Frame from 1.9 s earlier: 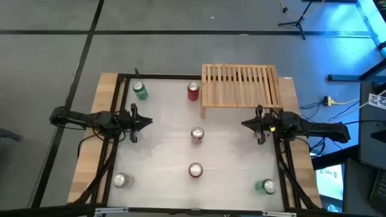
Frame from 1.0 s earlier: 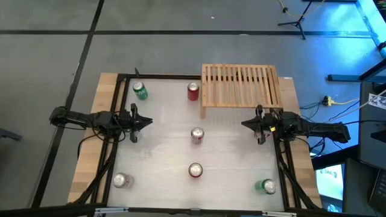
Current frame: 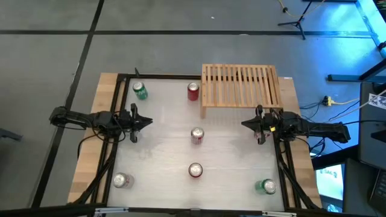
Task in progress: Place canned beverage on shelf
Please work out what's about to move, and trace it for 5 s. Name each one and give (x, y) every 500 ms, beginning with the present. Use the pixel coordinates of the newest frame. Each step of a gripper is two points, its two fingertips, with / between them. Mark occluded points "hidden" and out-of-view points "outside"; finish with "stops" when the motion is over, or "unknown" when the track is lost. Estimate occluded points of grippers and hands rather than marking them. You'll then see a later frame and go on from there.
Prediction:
robot's left gripper: (153, 120)/(153, 121) (151, 116)/(151, 118) (143, 108)/(143, 110) (141, 107)/(141, 109) (139, 105)/(140, 106) (138, 102)/(138, 104) stops
robot's right gripper: (241, 123)/(241, 123) (241, 123)/(241, 123) (248, 114)/(248, 114) (250, 112)/(250, 112) (254, 126)/(254, 126) (262, 132)/(269, 124) (262, 128)/(270, 120) (264, 133)/(273, 125) (264, 136)/(272, 127) (264, 133)/(271, 124) (262, 134)/(269, 124)

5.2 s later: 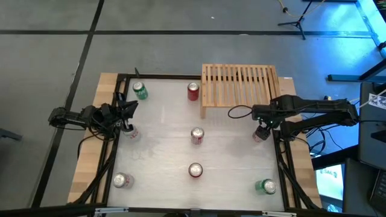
red soda can: (261, 133) (261, 133) (261, 133) (261, 132) (258, 131) (253, 124) (250, 105) (253, 79) (257, 75) (261, 70) (262, 69)
robot's right gripper: (260, 132)/(268, 123) (260, 135)/(266, 126) (261, 137)/(268, 128) (261, 137)/(268, 127) (260, 136)/(266, 127) (257, 129)/(263, 120) (255, 107)/(260, 97) (259, 75)/(267, 66) (269, 63)/(278, 56) (265, 69)/(275, 62) (264, 72)/(272, 65)

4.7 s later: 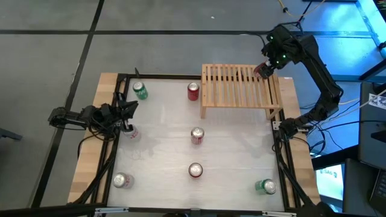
robot's right gripper: (265, 71)/(273, 64) (264, 74)/(272, 66) (263, 76)/(273, 67) (263, 75)/(273, 66) (262, 69)/(273, 59) (245, 81)/(254, 69) (247, 82)/(255, 69) (254, 83)/(262, 71) (258, 84)/(265, 71) (245, 75)/(253, 62) (250, 75)/(255, 62)

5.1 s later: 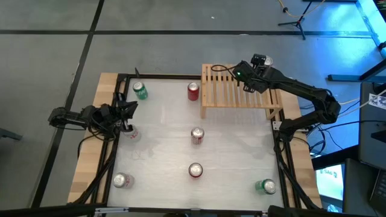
robot's left gripper: (137, 102)/(137, 103) (137, 102)/(137, 104) (137, 102)/(137, 104) (138, 107)/(138, 109) (151, 107)/(152, 109) (156, 103)/(156, 105) stops
robot's right gripper: (251, 75)/(256, 62) (255, 75)/(259, 62) (248, 76)/(253, 63) (229, 96)/(234, 82) (235, 88)/(244, 74) (258, 61)/(273, 52) (259, 57)/(274, 53) (259, 59)/(274, 56) (257, 64)/(271, 60) (260, 64)/(273, 60) (264, 62)/(278, 58)

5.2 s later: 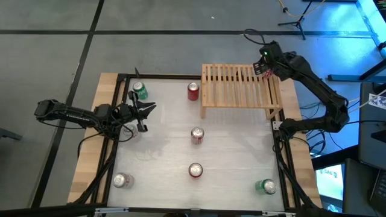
robot's left gripper: (155, 103)/(156, 105) (155, 103)/(156, 105) (155, 103)/(156, 105) (155, 103)/(156, 105) (161, 107)/(161, 109) (179, 114)/(179, 116) (185, 124)/(185, 125) (190, 129)/(190, 131) (194, 137)/(194, 139) (193, 135)/(193, 137) (197, 131)/(197, 133)
robot's right gripper: (265, 62)/(278, 58) (263, 64)/(277, 60) (262, 64)/(277, 59) (265, 63)/(280, 58) (254, 73)/(266, 64) (226, 113)/(232, 99) (218, 140)/(219, 126) (204, 143)/(207, 130) (204, 140)/(208, 127) (208, 140)/(211, 127) (203, 139)/(207, 127)

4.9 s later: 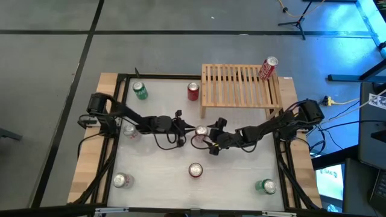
red and silver soda can: (201, 134) (203, 131) (203, 131) (203, 131) (203, 131) (203, 131) (203, 131) (213, 129) (241, 109) (265, 96) (274, 94)
robot's left gripper: (196, 129)/(196, 131) (196, 139)/(196, 141) (194, 132)/(194, 133) stops
robot's right gripper: (203, 139)/(207, 126) (209, 136)/(213, 123) (208, 141)/(212, 128) (208, 140)/(212, 127) (205, 137)/(208, 123) (199, 135)/(202, 121) (200, 133)/(202, 123) (209, 133)/(212, 122) (239, 106)/(245, 96) (264, 94)/(272, 85) (272, 91)/(281, 83)

